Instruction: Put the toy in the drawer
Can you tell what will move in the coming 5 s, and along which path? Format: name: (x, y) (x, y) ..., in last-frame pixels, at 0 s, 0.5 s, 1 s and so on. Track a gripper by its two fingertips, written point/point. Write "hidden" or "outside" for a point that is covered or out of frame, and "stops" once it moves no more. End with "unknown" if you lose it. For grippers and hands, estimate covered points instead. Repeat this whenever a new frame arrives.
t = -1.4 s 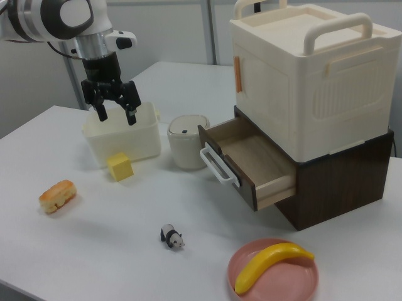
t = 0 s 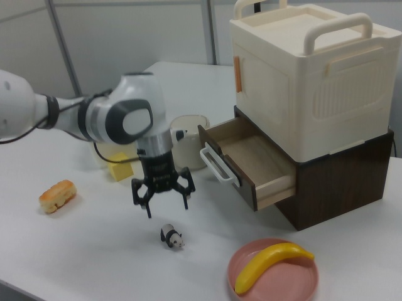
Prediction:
toy panda: (172, 236) (172, 236) (173, 225) (177, 196) (180, 167) (193, 140) (215, 129) (229, 137) (243, 146) (251, 150) (251, 150)
black robot gripper: (150, 218)/(187, 209) (158, 232)/(184, 224) (165, 228)/(184, 221) (169, 199)/(186, 192) (173, 169)/(188, 163) (186, 142)/(199, 136) (196, 131)/(212, 124) (180, 138)/(204, 129) (164, 144)/(196, 135) (146, 143)/(182, 135) (124, 130)/(159, 128)

